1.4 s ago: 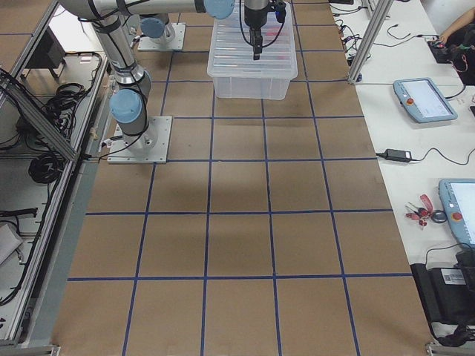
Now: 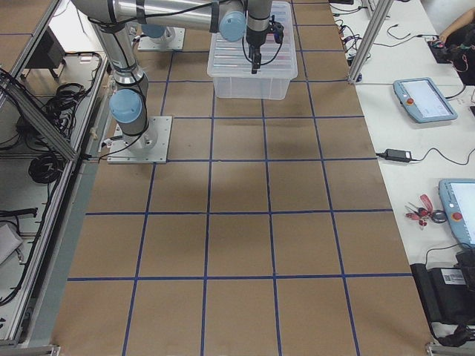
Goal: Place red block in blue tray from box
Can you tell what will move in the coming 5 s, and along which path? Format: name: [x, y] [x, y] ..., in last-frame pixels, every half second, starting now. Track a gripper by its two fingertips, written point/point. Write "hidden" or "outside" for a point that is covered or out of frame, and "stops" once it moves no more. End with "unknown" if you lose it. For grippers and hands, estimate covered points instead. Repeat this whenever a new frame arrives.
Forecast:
clear plastic box lid: [252, 38] [253, 39] [253, 41] [253, 45] [254, 51] [254, 58] [254, 62] [254, 66] stops
black robot gripper: [254, 73]/[255, 69] [254, 82]/[255, 77] [255, 90]/[256, 85] [256, 98]/[257, 93] [257, 105]/[258, 100] [258, 112]/[259, 107] [258, 117]/[259, 112] [257, 121]/[258, 115] [254, 95]/[255, 91] [251, 70]/[252, 66] [250, 58]/[251, 54]

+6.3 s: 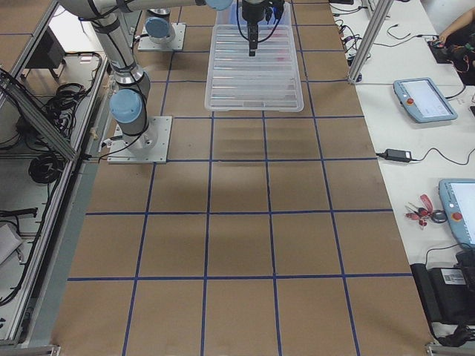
clear plastic box lid: [254, 66] [254, 66] [254, 66] [254, 66] [254, 66] [254, 66] [254, 66] [254, 66] [254, 66] [254, 62] [253, 56]
black robot gripper: [252, 56]/[252, 52] [251, 56]/[252, 52] [251, 56]/[252, 52] [252, 57]/[252, 52] [253, 58]/[254, 53] [254, 76]/[255, 72] [255, 106]/[256, 101] [252, 118]/[253, 112] [250, 129]/[250, 123] [249, 128]/[250, 122] [249, 120]/[250, 114]

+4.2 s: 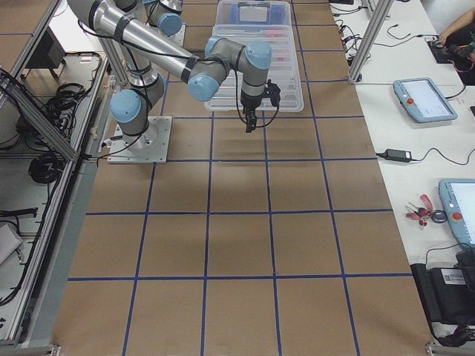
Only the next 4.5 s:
clear plastic box lid: [254, 66] [253, 60] [253, 54] [253, 47] [252, 39] stops
black robot gripper: [249, 133]/[249, 127] [249, 125]/[250, 119] [249, 116]/[250, 111] [250, 107]/[251, 102] [250, 97]/[251, 92] [251, 87]/[251, 82] [252, 76]/[252, 72] [251, 64]/[251, 60] [247, 54]/[248, 49] [252, 54]/[253, 50]

